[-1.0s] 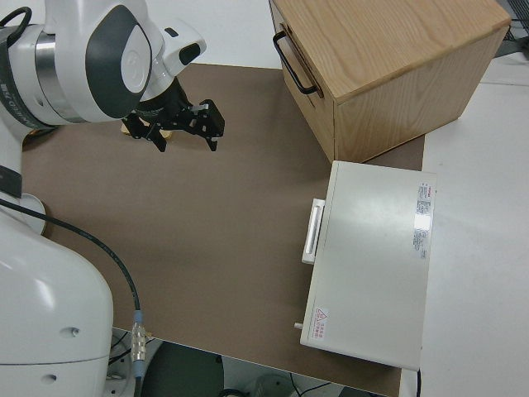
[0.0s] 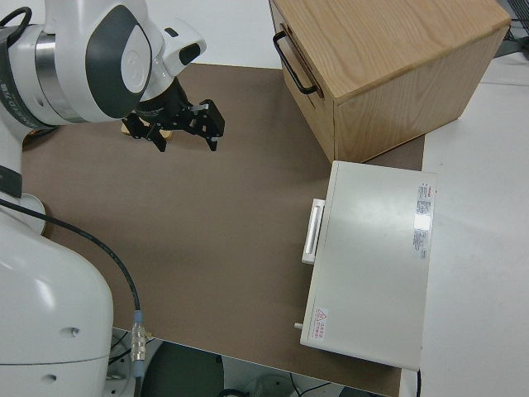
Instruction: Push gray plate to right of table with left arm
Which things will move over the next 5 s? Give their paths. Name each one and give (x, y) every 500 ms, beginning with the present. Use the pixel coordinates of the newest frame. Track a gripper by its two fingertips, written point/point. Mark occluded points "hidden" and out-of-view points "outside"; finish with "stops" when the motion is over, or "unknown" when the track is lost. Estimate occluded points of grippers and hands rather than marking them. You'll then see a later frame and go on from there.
gray plate: (19, 221) (19, 221) (19, 221) (19, 221) (19, 221) (20, 221) (21, 220) (25, 220) (29, 219) (45, 220) (86, 222)
left gripper: outside outside outside outside outside outside (3, 218)/(0, 227) (7, 217)/(3, 227) (10, 217)/(6, 227) (26, 218)/(21, 228) (66, 220)/(60, 231)

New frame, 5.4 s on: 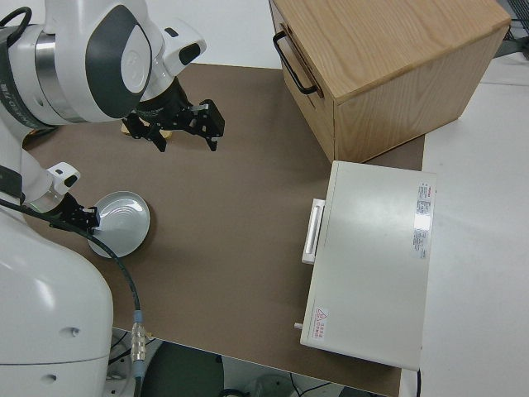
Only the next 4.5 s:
gray plate: (118, 224) (152, 229) (172, 235) (192, 240) (201, 243) stops
left gripper: (98, 222)/(91, 234) (130, 229)/(123, 240) (150, 236)/(142, 247) (169, 243)/(161, 255) (177, 246)/(162, 257) (175, 246)/(148, 256) (137, 224)/(102, 233) (51, 173)/(15, 182) outside outside

